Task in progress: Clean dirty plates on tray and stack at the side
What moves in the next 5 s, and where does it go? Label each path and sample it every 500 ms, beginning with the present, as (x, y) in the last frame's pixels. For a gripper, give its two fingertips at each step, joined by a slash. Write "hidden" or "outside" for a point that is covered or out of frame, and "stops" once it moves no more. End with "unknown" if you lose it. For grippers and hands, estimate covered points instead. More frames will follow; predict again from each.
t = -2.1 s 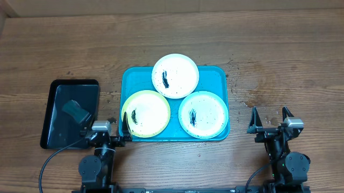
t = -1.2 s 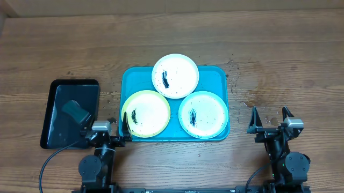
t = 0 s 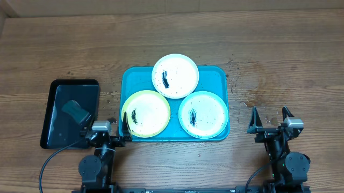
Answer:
robot's left gripper: (96, 113)/(125, 113) (96, 113)/(125, 113) (96, 113)/(125, 113) (96, 113)/(125, 113) (103, 107)/(131, 111) (99, 103)/(132, 113) (108, 85)/(135, 88) (80, 104)/(105, 88) (65, 125)/(79, 101) (77, 127)/(91, 108) (80, 128)/(91, 112)

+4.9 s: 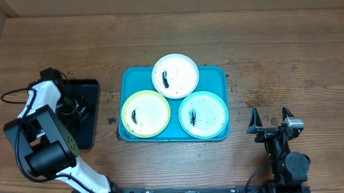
robot's left gripper: (79, 127)/(91, 111) (85, 120)/(85, 120) (75, 127)/(90, 107) (82, 115)/(82, 114) (69, 120)/(84, 100) (73, 110)/(73, 109) (64, 116)/(78, 96) (71, 106)/(71, 105) (76, 125)/(90, 105) (86, 116)/(86, 116) (73, 121)/(88, 102)

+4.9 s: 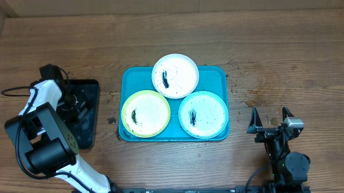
green sponge: (75, 108) (73, 107) hidden (67, 94) (67, 97) (63, 100) (59, 100) (58, 100) (61, 99) (63, 99) (66, 101)
robot's left gripper: (74, 122)/(89, 103) (76, 113)/(80, 108) (75, 112)/(75, 111) (68, 93)/(68, 92) (80, 107)/(81, 107) (79, 102)/(79, 101) (72, 96)/(72, 96) (72, 96)/(72, 96) (75, 100)/(75, 99) (84, 101)/(84, 101) (78, 98)/(78, 98)

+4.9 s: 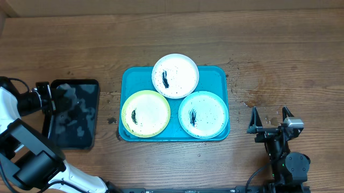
green sponge: (64, 99) (74, 106) (84, 109) (86, 95) (99, 88) (147, 107) (149, 112) (151, 116) stops
robot's left gripper: (75, 93)/(75, 93) (80, 102)/(80, 102) (87, 111)/(87, 110) (62, 94)/(62, 94) (107, 90)/(107, 90) (152, 109)/(152, 109) (141, 123)/(161, 119) (125, 92)/(150, 85) (108, 86)/(132, 75) (109, 87)/(130, 78) (115, 93)/(134, 87)
robot's right gripper: (254, 108)/(283, 108) (254, 108)/(283, 108) (254, 108)/(283, 108) (258, 106)/(287, 108) (247, 109)/(275, 101) (247, 98)/(276, 88) (236, 73)/(262, 64) (228, 71)/(247, 63) (189, 85)/(205, 85) (168, 96)/(177, 96) (168, 106)/(177, 105)

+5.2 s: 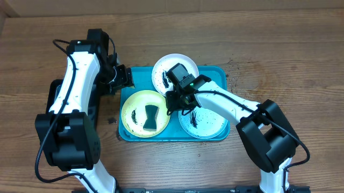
green sponge: (151, 117) (151, 117) (151, 115) (151, 114) (150, 114) (149, 114) (140, 112) (140, 101) (146, 107) (133, 110) (128, 83)
yellow plate: (146, 114) (146, 114) (146, 111) (146, 109) (146, 109) (146, 109) (146, 109) (146, 109) (146, 109) (146, 109) (145, 106)
robot's left gripper: (116, 93)/(134, 87) (122, 93)/(139, 88) (130, 101)/(143, 98) (142, 115)/(155, 113) (147, 111)/(158, 110) (149, 114)/(151, 113) (129, 112)/(130, 112) (131, 98)/(131, 98) (150, 106)/(150, 106) (126, 109)/(126, 109) (130, 78)/(130, 78)
robot's right gripper: (168, 106)/(176, 105) (169, 108)/(173, 108) (171, 106)/(171, 106) (170, 105)/(170, 105) (170, 105)/(170, 105) (170, 105)/(170, 105) (170, 105)/(170, 105) (169, 105)/(169, 105) (169, 106)/(169, 106) (170, 106)/(170, 106) (168, 101)/(168, 101)

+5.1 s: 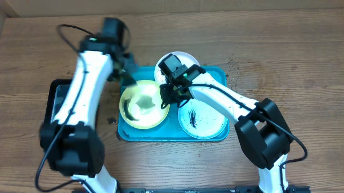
green sponge: (128, 77) (106, 85) (84, 93) (71, 98) (71, 98) (71, 98) (71, 98) (72, 98) (77, 95) (88, 91) (99, 87)
yellow plate: (145, 105) (143, 95) (142, 85) (148, 77) (164, 70) (227, 54) (249, 63) (250, 69) (250, 73) stops
robot's left gripper: (122, 72)/(122, 72) (63, 90)/(63, 90) (66, 93)/(66, 92) (65, 94)/(65, 93) (66, 94)/(66, 94) (66, 94)/(66, 94) (66, 94)/(66, 94) (66, 94)/(66, 94) (72, 90)/(72, 89) (88, 84)/(88, 84) (96, 81)/(97, 81)
robot's right gripper: (169, 97)/(169, 97) (176, 67)/(176, 67) (149, 69)/(149, 69) (155, 71)/(155, 71) (184, 65)/(185, 65) (256, 56)/(256, 56) (272, 75)/(272, 75) (268, 77)/(275, 81) (230, 59)/(239, 62) (199, 71)/(210, 73) (197, 74)/(201, 75)

